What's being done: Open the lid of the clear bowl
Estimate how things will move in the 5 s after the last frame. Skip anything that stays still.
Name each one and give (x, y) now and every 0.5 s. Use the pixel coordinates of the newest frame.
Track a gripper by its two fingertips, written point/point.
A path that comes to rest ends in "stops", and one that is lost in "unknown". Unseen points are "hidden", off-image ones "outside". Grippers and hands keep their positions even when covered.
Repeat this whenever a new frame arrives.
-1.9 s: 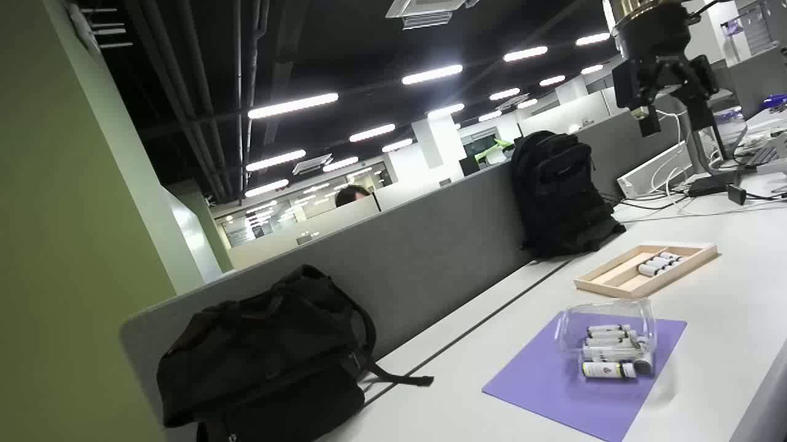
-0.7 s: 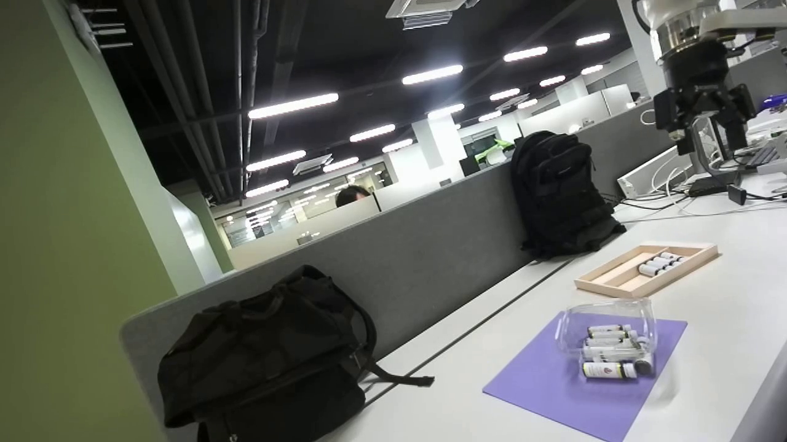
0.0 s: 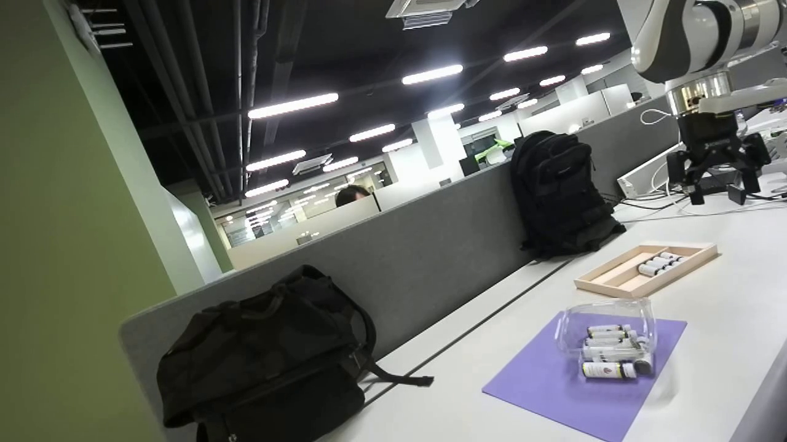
gripper: (750, 191)/(700, 202) (728, 196)/(681, 206) (672, 235)/(631, 243) (649, 273)/(610, 277) (649, 275)/(610, 279) (649, 276)/(610, 280) (649, 281)/(622, 278) (650, 284)/(626, 280) (645, 292)/(621, 287) (634, 295)/(608, 283) (630, 293)/(601, 277)

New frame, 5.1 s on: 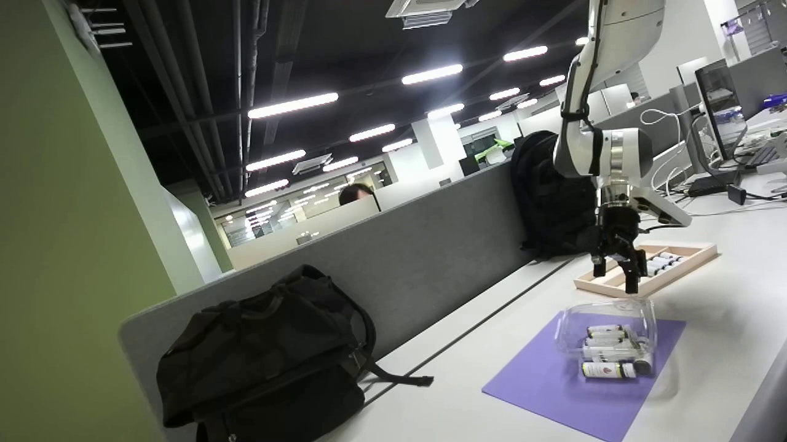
gripper: (631, 292)/(602, 277) (635, 292)/(604, 279) (638, 302)/(606, 288) (637, 302)/(604, 286) (635, 300)/(602, 284) (634, 297)/(600, 281) (633, 294)/(597, 277) (645, 299)/(607, 287) (649, 305)/(610, 295) stops

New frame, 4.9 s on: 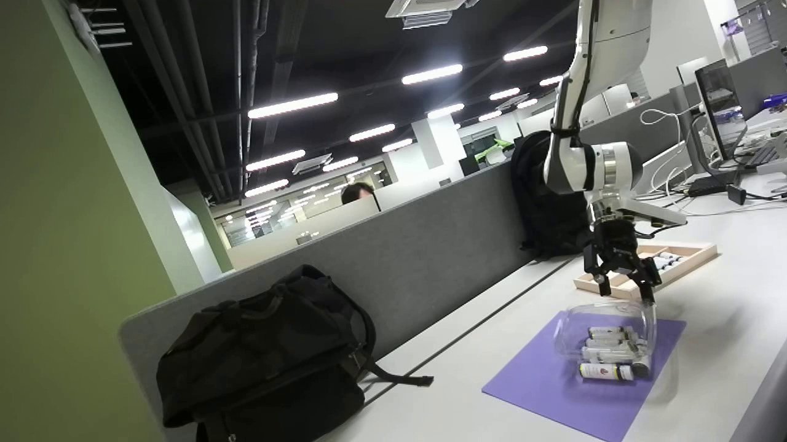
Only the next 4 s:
clear plastic hinged lid: (603, 324) (602, 324) (600, 322) (595, 317) (586, 315) (572, 311) (553, 309) (521, 345) (520, 348)
gripper: (648, 304)/(609, 296) (641, 301)/(603, 292) (635, 300)/(598, 289) (632, 292)/(594, 272) (614, 291)/(580, 269) (586, 289)/(555, 267) (561, 283)/(533, 261) (540, 274)/(515, 252) (532, 266)/(505, 255)

